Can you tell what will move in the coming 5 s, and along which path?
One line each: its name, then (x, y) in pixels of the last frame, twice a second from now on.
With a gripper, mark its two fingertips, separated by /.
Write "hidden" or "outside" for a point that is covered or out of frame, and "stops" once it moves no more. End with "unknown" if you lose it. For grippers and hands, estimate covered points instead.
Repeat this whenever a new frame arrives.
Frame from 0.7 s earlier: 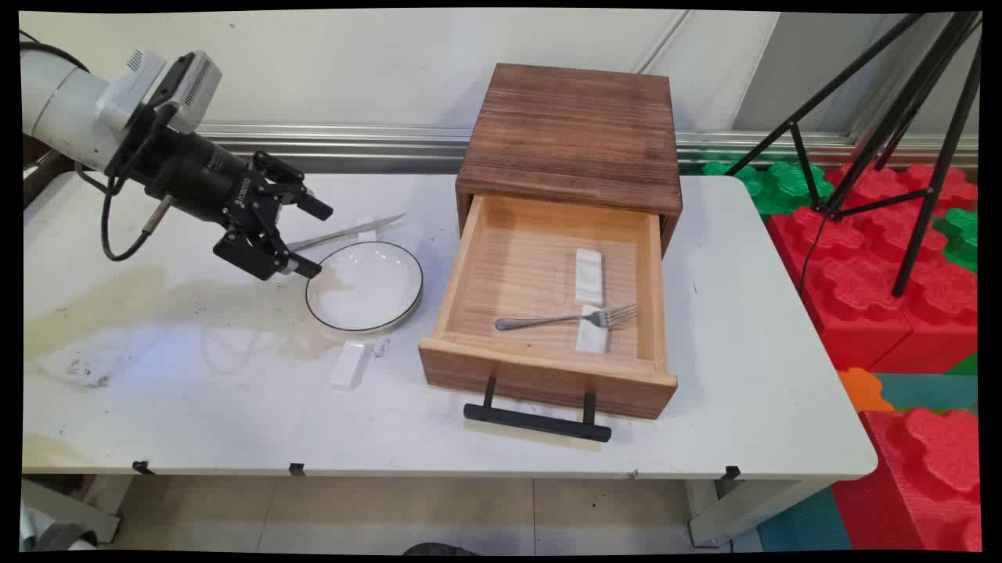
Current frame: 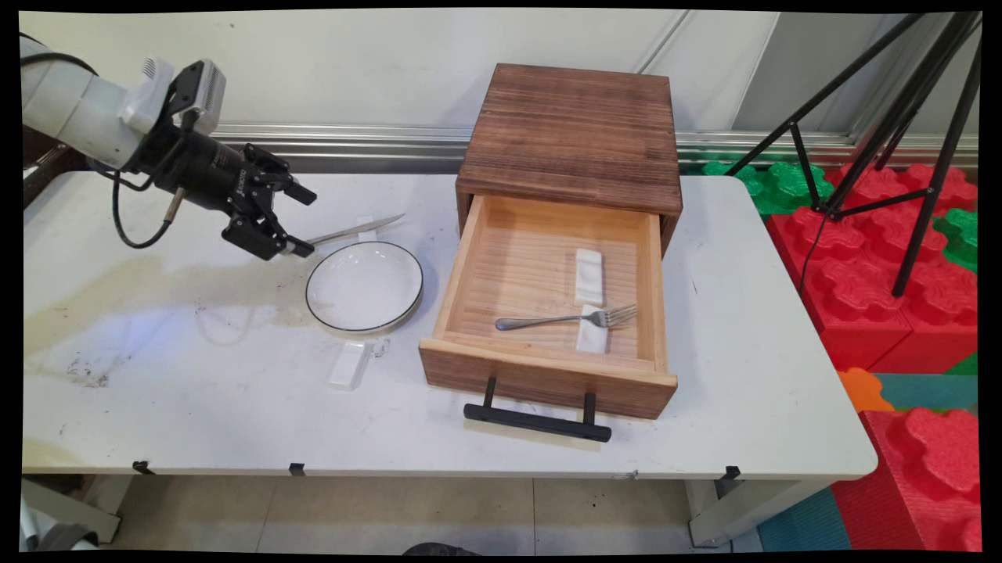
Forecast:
silver table knife: (344, 233) (344, 233) (344, 233) (344, 233) (344, 233) (343, 232) (343, 231) (338, 227) (331, 212) (333, 185) (366, 166)
black two-finger gripper: (312, 252)/(313, 199) (304, 247)/(301, 198) (297, 242)/(290, 197) (310, 245)/(301, 205) (321, 246)/(314, 214) (329, 243)/(328, 224) (338, 241)/(341, 233) (331, 237)/(335, 227) (326, 222)/(329, 212) (327, 197)/(332, 186) (358, 178)/(363, 166)

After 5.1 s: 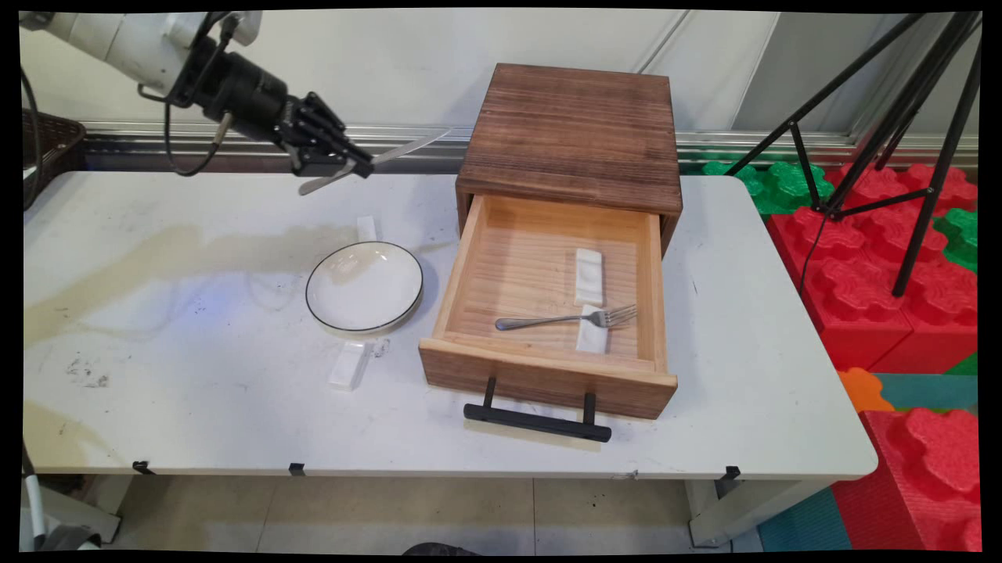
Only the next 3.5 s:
silver table knife: (376, 161) (423, 158) (467, 182) (510, 209) (549, 234) (555, 255) (554, 267) (554, 284)
black two-finger gripper: (368, 174)/(373, 161) (413, 172)/(418, 160) (457, 196)/(461, 183) (500, 221)/(504, 209) (538, 245)/(543, 234) (544, 265)/(549, 254) (543, 275)/(546, 264) (543, 284)/(546, 256)

